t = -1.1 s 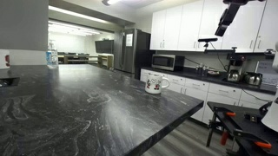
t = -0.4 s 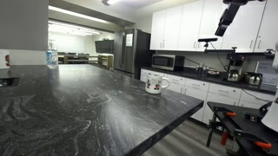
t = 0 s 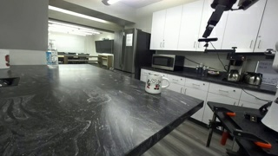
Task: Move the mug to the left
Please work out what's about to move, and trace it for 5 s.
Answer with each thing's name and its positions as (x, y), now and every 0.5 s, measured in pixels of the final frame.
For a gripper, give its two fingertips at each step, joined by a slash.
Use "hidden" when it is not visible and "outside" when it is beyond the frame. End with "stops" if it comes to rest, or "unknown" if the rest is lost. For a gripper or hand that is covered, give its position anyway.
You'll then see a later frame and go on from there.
white mug with cartoon print: (155, 83) (155, 83) (155, 83) (155, 83) (155, 83) (155, 83) (156, 83) (157, 83) (151, 79) (146, 79) (135, 78)
gripper: (204, 37)/(206, 36) (182, 52)/(183, 52) (159, 65)/(160, 67) (153, 72)/(157, 76) (155, 74)/(160, 78) (159, 83)/(163, 86) (158, 86)/(160, 87) (158, 86)/(158, 87) (153, 82)/(154, 82) (149, 82)/(150, 83) (136, 81)/(137, 81)

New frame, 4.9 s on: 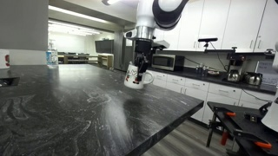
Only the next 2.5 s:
white mug with cartoon print: (137, 77) (127, 81) (121, 84) stops
gripper: (138, 80)/(139, 81) (127, 83)/(127, 84) (122, 86)/(122, 87) (122, 81)/(125, 84) (116, 65)/(119, 68) (133, 46)/(136, 46)

